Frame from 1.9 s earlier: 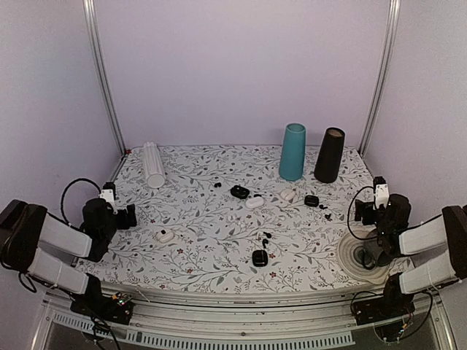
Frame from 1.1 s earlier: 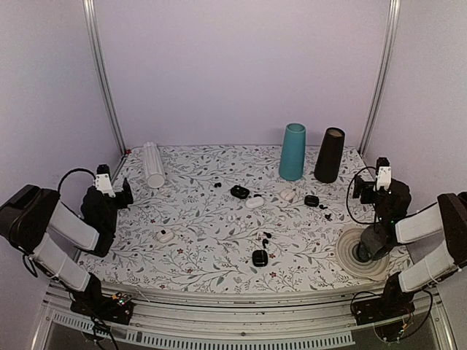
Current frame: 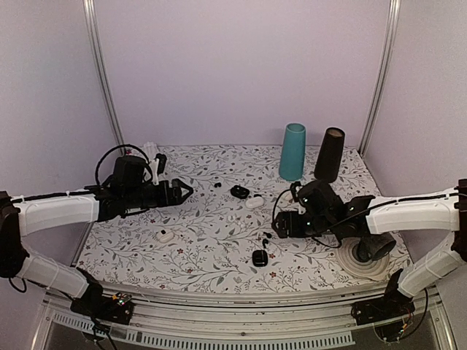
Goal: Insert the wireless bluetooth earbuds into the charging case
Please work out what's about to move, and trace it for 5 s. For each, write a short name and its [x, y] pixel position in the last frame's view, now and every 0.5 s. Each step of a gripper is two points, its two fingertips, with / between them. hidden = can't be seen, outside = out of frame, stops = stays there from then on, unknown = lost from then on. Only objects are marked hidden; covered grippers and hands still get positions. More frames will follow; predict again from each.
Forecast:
black charging case: [260, 258] [260, 258] [259, 258] [246, 246] [237, 239] [236, 238] [237, 238] [238, 233] [239, 213] [238, 210] [237, 209]
robot's left gripper: [174, 195]/[193, 191] [195, 214]/[213, 209] [197, 214]/[213, 209] [209, 225]/[220, 220] [225, 232]/[230, 228] [231, 236]/[235, 233] [234, 239]/[238, 236] [236, 236]/[238, 234] [237, 211]/[238, 211] [236, 209]/[235, 209] [233, 209]/[231, 210]
robot's right gripper: [273, 224]/[296, 223] [250, 263]/[270, 261] [250, 259]/[265, 258] [245, 253]/[258, 250] [228, 236]/[241, 231] [230, 240]/[241, 232] [229, 242]/[241, 233] [232, 234]/[254, 222] [236, 213]/[252, 206] [241, 205]/[253, 201] [249, 197]/[259, 196]

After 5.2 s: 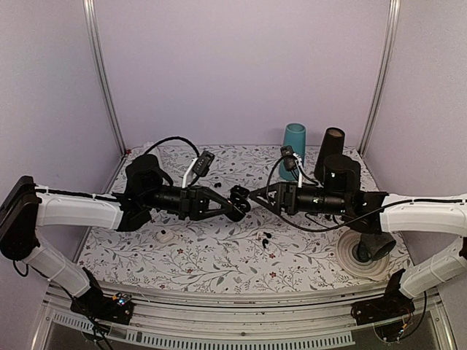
black charging case: [237, 209] [237, 209] [236, 209] [234, 206] [231, 206] [231, 207] [230, 206] [219, 191] [206, 180] stops
robot's left gripper: [233, 208]/[232, 209] [233, 208]/[232, 209] [233, 208]/[232, 210] [229, 203]/[225, 212] [227, 209]/[225, 218] [229, 212]/[228, 219] [230, 214]/[229, 219] [213, 195]/[215, 199] [204, 185]/[206, 188] stops
robot's right gripper: [251, 194]/[261, 193] [242, 205]/[248, 201] [241, 206]/[242, 205] [239, 201]/[240, 200] [237, 203]/[238, 201] [235, 204]/[237, 202] [233, 206]/[239, 200] [259, 227]/[284, 222] [254, 240]/[281, 236] [268, 243]/[291, 241] [268, 237]/[283, 237]

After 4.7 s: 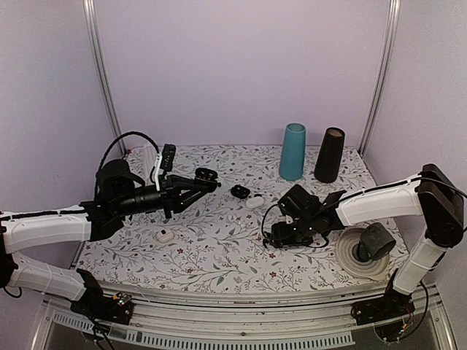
black charging case: [206, 180] [206, 180] [206, 181] [206, 182] [206, 184] [210, 189] stops
black earbud: [268, 235] [268, 235] hidden hidden hidden hidden hidden [276, 241] [277, 242] [272, 241] [269, 242]
robot's left gripper: [204, 186]/[206, 189] [204, 186]/[206, 189] [204, 186]/[206, 190] [204, 189]/[205, 192] [205, 190]/[206, 193] [208, 196]/[210, 199] stops
robot's right gripper: [271, 241]/[289, 240] [267, 235]/[279, 235] [269, 237]/[277, 236] [268, 234]/[274, 234] [270, 234]/[273, 234] [276, 240]/[286, 237] [274, 240]/[287, 240] [276, 236]/[284, 239] [278, 240]/[286, 243] [269, 234]/[278, 237] [270, 234]/[279, 235]

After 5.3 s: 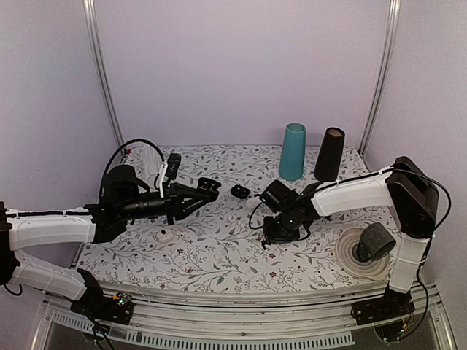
black charging case: [209, 190] [209, 190] [209, 190] [209, 190] [209, 190] [211, 189] [214, 187] [220, 182] [227, 176] [231, 172] [231, 171]
black earbud: [268, 242] hidden hidden hidden hidden hidden [257, 195] [260, 194] hidden hidden hidden
robot's left gripper: [206, 195]/[208, 198] [206, 195]/[208, 198] [206, 195]/[208, 198] [206, 195]/[208, 198] [206, 196]/[208, 199] [207, 197]/[209, 200] [209, 194]/[211, 197] [221, 191]/[223, 194] [228, 185]/[230, 189] [232, 180]/[234, 184] [232, 177]/[234, 182]
robot's right gripper: [267, 237]/[275, 238] [264, 238]/[270, 237] [266, 240]/[275, 238] [265, 239]/[271, 238] [265, 241]/[271, 239] [266, 240]/[269, 239] [264, 219]/[267, 219] [259, 165]/[262, 165] [246, 156]/[250, 156] stops

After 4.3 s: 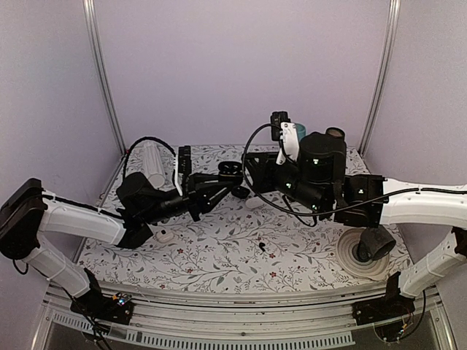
black charging case: [231, 173] [231, 171] [231, 170] [232, 170] [232, 170] [233, 171] [234, 171] [233, 170] [232, 173] [230, 180] [227, 186]
robot's left gripper: [231, 180]/[232, 184] [232, 178]/[234, 183] [232, 176]/[234, 181] [233, 177]/[235, 181] [233, 176]/[235, 179] [234, 177]/[236, 181] [234, 176]/[236, 180] [233, 175]/[236, 180] [231, 179]/[233, 184] [230, 186]/[233, 191] [226, 191]/[228, 196]
robot's right gripper: [244, 157]/[247, 157] [243, 157]/[246, 157] [244, 156]/[247, 156] [243, 156]/[247, 156] [243, 155]/[247, 155] [243, 158]/[246, 158] [246, 160]/[249, 160] [242, 165]/[246, 165] [243, 168]/[247, 168] [246, 175]/[249, 175] [254, 177]/[258, 178]

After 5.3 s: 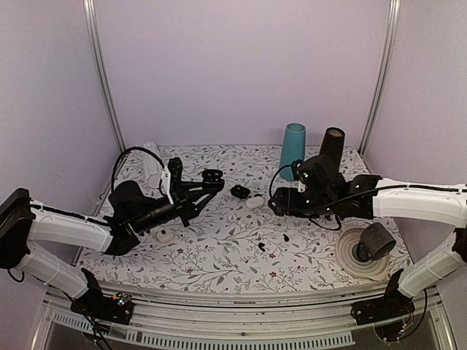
black charging case: [213, 180] [208, 177] [201, 168] [193, 157] [189, 158] [188, 164] [185, 156] [195, 166] [211, 192] [212, 199] [212, 199]
black earbud: [286, 238] [173, 283] [142, 295] stops
black earbud: [262, 246] [259, 244] [258, 244] [258, 244] [192, 270] [132, 294] stops
robot's left gripper: [212, 185]/[215, 190] [207, 182]/[209, 186] [203, 179]/[206, 183] [195, 164]/[198, 167] [189, 166]/[192, 169] [189, 171]/[192, 173] [187, 163]/[190, 164] [172, 137]/[189, 132] [179, 171]/[196, 169] [184, 181]/[201, 180] [186, 180]/[202, 179]
robot's right gripper: [270, 206]/[293, 209] [268, 234]/[294, 238] [286, 247]/[312, 248] [257, 200]/[289, 200] [241, 250]/[265, 246] [259, 237]/[282, 236] [269, 190]/[292, 193] [274, 190]/[297, 192] [279, 192]/[302, 195] [314, 194]/[334, 202] [309, 187]/[325, 192]

